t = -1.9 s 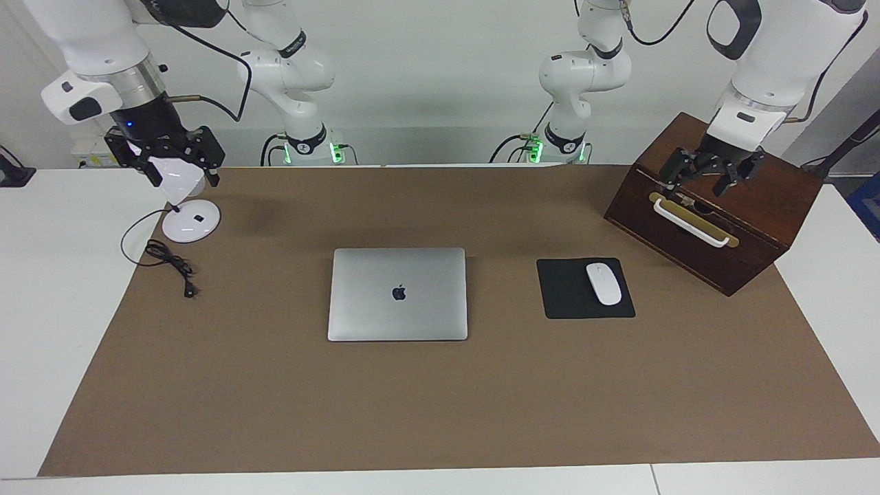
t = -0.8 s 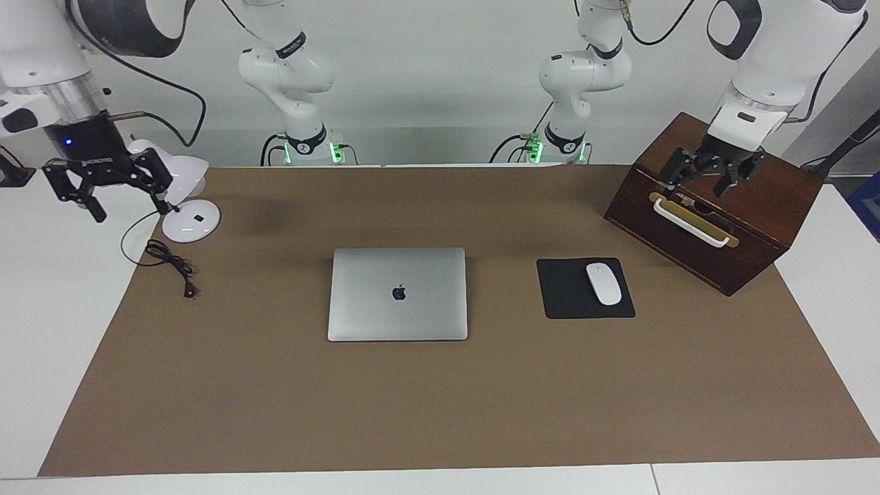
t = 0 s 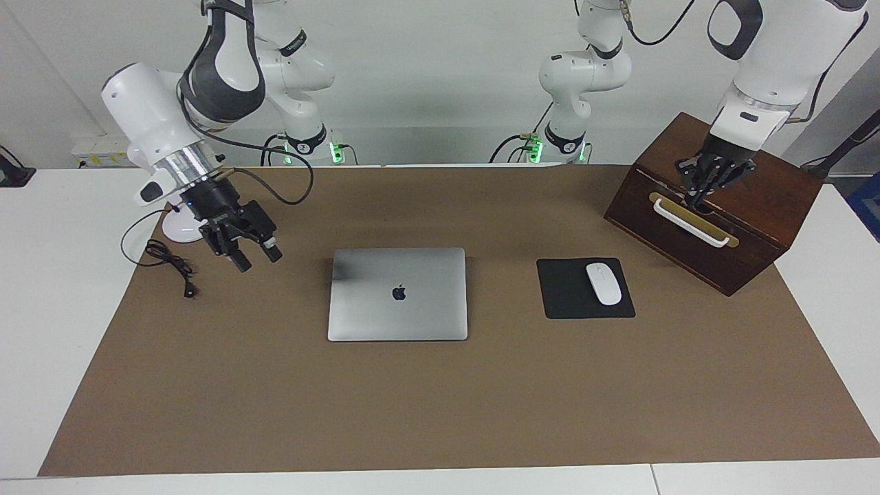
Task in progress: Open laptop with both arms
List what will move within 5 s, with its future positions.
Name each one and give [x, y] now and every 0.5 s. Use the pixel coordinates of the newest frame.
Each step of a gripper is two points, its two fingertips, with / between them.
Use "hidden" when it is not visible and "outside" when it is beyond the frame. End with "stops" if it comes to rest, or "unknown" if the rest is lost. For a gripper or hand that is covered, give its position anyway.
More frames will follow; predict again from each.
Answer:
robot's left gripper: [689, 201]/[695, 201] [648, 225]/[648, 225] [592, 228]/[592, 229] [554, 232]/[555, 232] [519, 240]/[519, 240] [484, 238]/[484, 239] [470, 236]/[470, 236] [465, 246]/[465, 246] [460, 256]/[460, 256] [458, 261]/[458, 261] [457, 262]/[457, 263]
robot's right gripper: [248, 268]/[276, 259] [293, 254]/[307, 252] [322, 240]/[331, 240] [345, 233]/[355, 233] [354, 231]/[365, 232] [355, 238]/[368, 240] [364, 250]/[378, 254] [364, 254]/[378, 258] stops

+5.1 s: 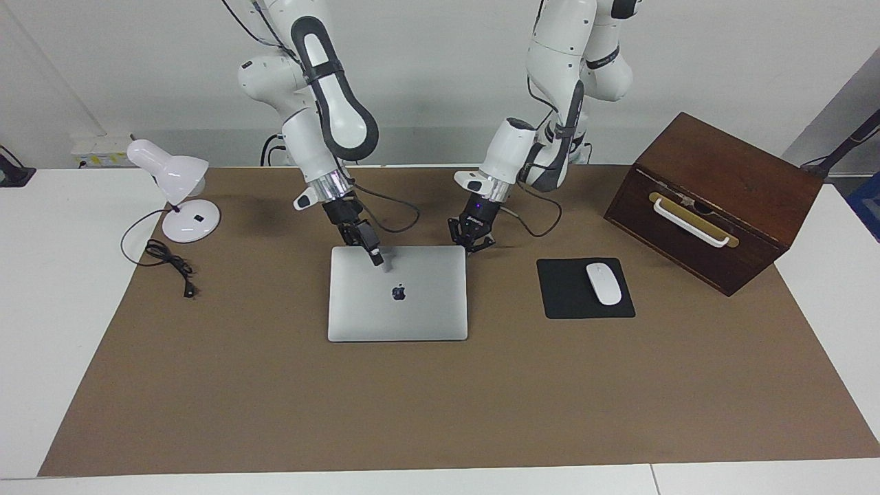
robot's left gripper: [457, 262]/[457, 263] [457, 262]/[457, 262] [456, 262]/[457, 263] [456, 263]/[457, 263] [456, 263]/[457, 263] [456, 263]/[456, 263] [456, 263]/[456, 263] [456, 263]/[456, 263] [455, 264]/[456, 264] [460, 263]/[460, 263] [485, 247]/[485, 248]
robot's right gripper: [365, 261]/[379, 264] [375, 267]/[388, 270] [385, 273]/[399, 273] [386, 287]/[400, 285] [379, 308]/[394, 307] [366, 326]/[381, 324] [376, 322]/[400, 314] [329, 330]/[369, 308] [246, 303]/[292, 289] [160, 234]/[211, 228] [151, 201]/[207, 197]

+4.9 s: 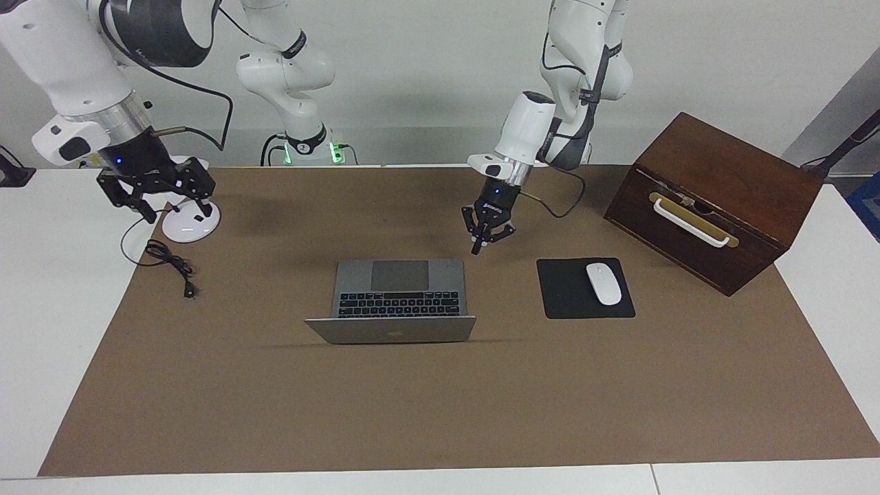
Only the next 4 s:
robot's left gripper: [481, 250]/[482, 250] [523, 224]/[525, 225] [570, 215]/[599, 220] [639, 195]/[682, 195] [684, 181]/[726, 179] [692, 178]/[736, 175] [690, 184]/[734, 181] stops
robot's right gripper: [153, 208]/[207, 204] [156, 177]/[218, 173] [160, 183]/[221, 178] [167, 185]/[226, 179] [194, 188]/[249, 185] [190, 195]/[245, 189] [184, 195]/[240, 188] [188, 195]/[243, 188] [179, 192]/[232, 189]

